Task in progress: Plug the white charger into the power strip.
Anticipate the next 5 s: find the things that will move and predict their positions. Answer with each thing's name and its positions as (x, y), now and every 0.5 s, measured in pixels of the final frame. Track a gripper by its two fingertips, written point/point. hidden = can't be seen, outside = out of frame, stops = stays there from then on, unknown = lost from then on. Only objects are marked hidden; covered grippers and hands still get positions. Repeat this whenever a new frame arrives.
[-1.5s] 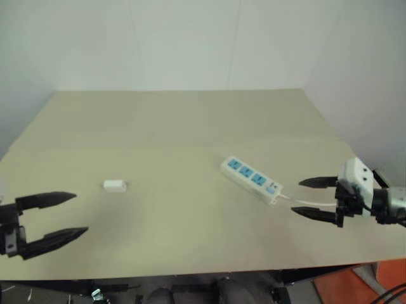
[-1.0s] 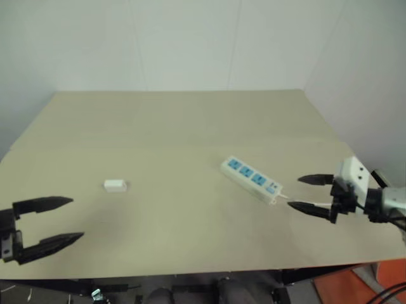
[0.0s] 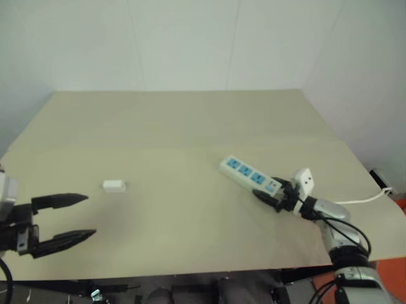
white power strip with blue sockets: (250, 179) (228, 182) (206, 185) (191, 198) (182, 206) stops
white charger: (115, 186) (110, 189) (105, 191) (104, 191) (103, 191) (103, 191) (103, 191) (103, 191) (105, 189) (135, 177) (169, 163)
left gripper: (89, 197)/(97, 231) (92, 191)/(99, 225) (96, 186)/(101, 219) (95, 155)/(98, 185) (98, 141)/(97, 167) (104, 165)/(98, 188) (105, 178)/(99, 201) (112, 184)/(106, 206) (114, 186)/(111, 195) (142, 171)/(142, 182) (175, 153)/(179, 164)
right gripper: (270, 177)/(252, 191) (248, 179)/(233, 195) (226, 181)/(214, 199) (211, 188)/(203, 210) (201, 192)/(197, 216) (200, 191)/(197, 215) stops

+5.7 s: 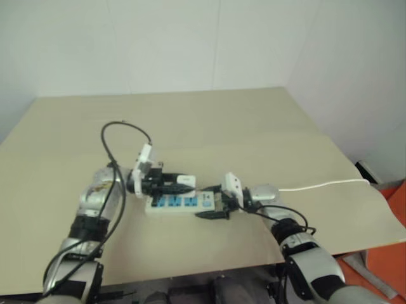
white charger: (186, 186) (190, 193) (193, 196) (193, 196) (192, 196) (191, 198) (189, 201) (188, 202) (187, 203) (187, 204) (191, 201)
left gripper: (192, 177)/(195, 189) (195, 184)/(199, 196) (199, 188)/(202, 199) (198, 187)/(201, 198) (198, 187)/(200, 198) (196, 189)/(200, 201) (194, 193)/(197, 204) (193, 194)/(196, 206) (188, 194)/(191, 212) (174, 193)/(173, 219) (155, 183)/(151, 213)

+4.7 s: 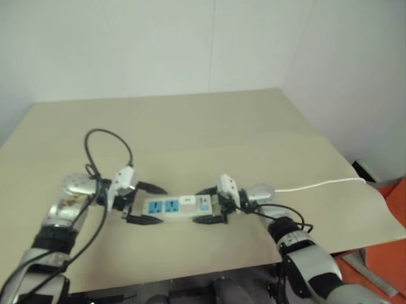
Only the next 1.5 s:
white power strip with blue sockets: (178, 208) (182, 205) (187, 203) (187, 203)
white charger: (187, 204) (193, 199) (198, 198) (198, 198)
left gripper: (168, 193)/(164, 221) (146, 177)/(143, 207) (105, 187)/(108, 219) (85, 202)/(95, 232)
right gripper: (195, 194)/(192, 220) (204, 189)/(204, 212) (242, 188)/(240, 213) (259, 184)/(256, 208)

